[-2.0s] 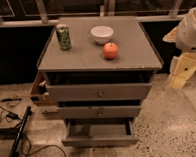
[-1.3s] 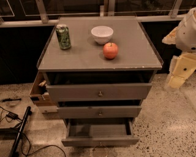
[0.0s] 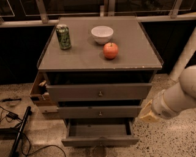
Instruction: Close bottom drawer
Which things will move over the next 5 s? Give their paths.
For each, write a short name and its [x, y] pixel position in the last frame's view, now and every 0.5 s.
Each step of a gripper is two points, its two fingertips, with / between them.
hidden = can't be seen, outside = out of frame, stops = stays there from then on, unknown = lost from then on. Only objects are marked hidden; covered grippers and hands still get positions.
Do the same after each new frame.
robot gripper with yellow fingers: [140, 115]/[139, 118] [139, 117]/[138, 120] [139, 125]/[139, 128] [139, 135]/[139, 138] [140, 145]/[140, 148] [136, 152]/[137, 155] [135, 154]/[135, 156] [133, 155]/[133, 156] [130, 155]/[131, 156] [127, 155]/[128, 156] [123, 153]/[124, 156]

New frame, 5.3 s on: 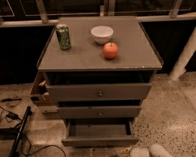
gray wooden drawer with metal knob: [100, 133] [100, 133] [100, 133] [100, 133] [100, 133] [100, 132] [100, 130] [100, 128] [100, 125] [100, 124] [100, 123]
robot gripper with yellow fingers: [120, 151]/[121, 156] [119, 151]/[120, 155] [117, 150]/[118, 154] [116, 149]/[117, 152] [116, 146]/[116, 149] [116, 144]/[116, 146] [116, 140]/[116, 142] [116, 135]/[117, 137] [117, 131]/[117, 133] [116, 128]/[116, 130] [115, 127]/[115, 129]

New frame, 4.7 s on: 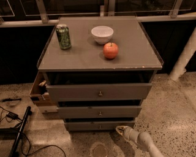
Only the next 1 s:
robot gripper with yellow fingers: [116, 127]/[116, 129] [115, 130]/[115, 132] [115, 138]/[114, 142]

